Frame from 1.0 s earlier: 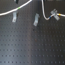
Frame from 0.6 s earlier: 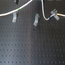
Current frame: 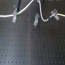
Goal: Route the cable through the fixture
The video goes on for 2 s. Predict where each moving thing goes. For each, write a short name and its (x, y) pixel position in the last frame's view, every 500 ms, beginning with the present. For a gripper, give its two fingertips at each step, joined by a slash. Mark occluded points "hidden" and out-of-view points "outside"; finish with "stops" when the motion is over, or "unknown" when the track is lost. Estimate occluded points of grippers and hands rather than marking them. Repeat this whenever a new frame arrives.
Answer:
white cable with colored bands: (33, 12) (33, 13) (33, 14) stops
robot gripper: (38, 2)/(39, 1) (36, 8)/(37, 6) (36, 9)/(37, 8) (35, 10)/(35, 9) (34, 11)/(34, 10)

